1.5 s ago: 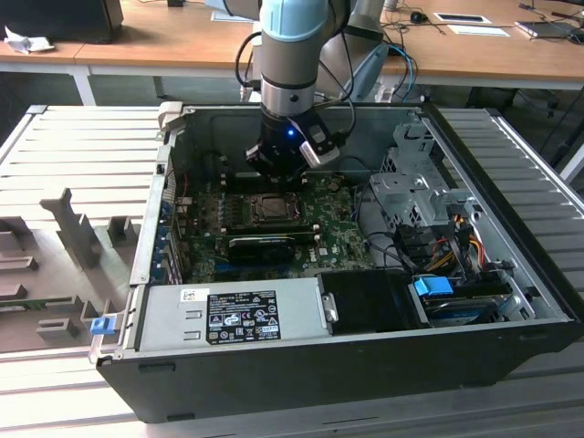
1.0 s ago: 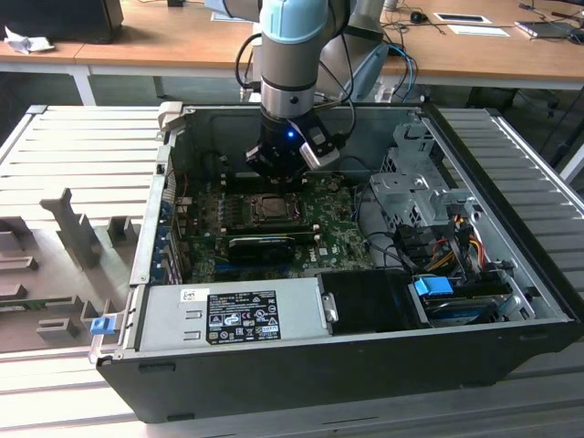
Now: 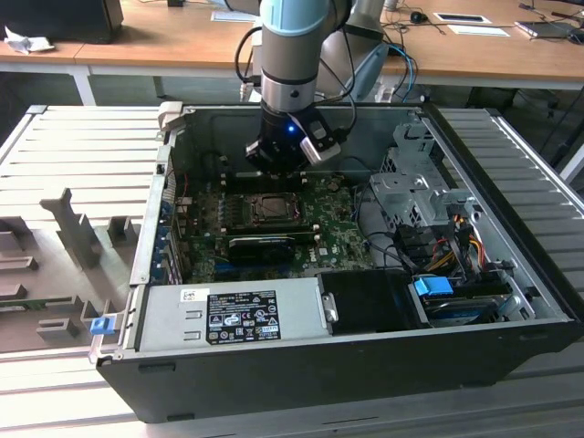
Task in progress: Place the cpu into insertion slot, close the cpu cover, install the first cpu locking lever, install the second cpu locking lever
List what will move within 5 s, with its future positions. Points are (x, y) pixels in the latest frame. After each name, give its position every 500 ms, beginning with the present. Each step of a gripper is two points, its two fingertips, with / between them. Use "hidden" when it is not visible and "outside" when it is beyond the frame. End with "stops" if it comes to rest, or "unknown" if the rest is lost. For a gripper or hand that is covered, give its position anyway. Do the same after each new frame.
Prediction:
gripper: (282, 192)/(282, 192) (282, 192)/(282, 192) (282, 193)/(282, 193) (283, 194)/(282, 194) (283, 194)/(282, 194) (283, 197)/(283, 197) (283, 197)/(283, 197) (284, 186)/(283, 186) (285, 192)/(284, 192) (286, 201)/(286, 201) (287, 208)/(287, 208)

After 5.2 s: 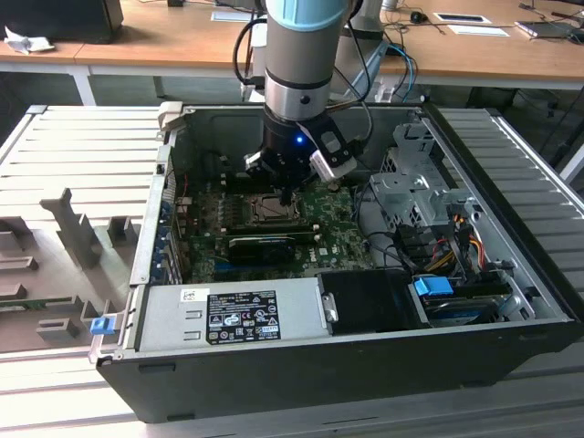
second cpu locking lever: (273, 211) (273, 211) (273, 213) (272, 216) (272, 220) stops
gripper: (287, 211)/(287, 211) (288, 216)/(288, 216) (283, 218)/(283, 218) (272, 221)/(271, 221) (267, 227)/(267, 227) (264, 228)/(264, 228) (261, 228)/(261, 228) (258, 228)/(258, 228) stops

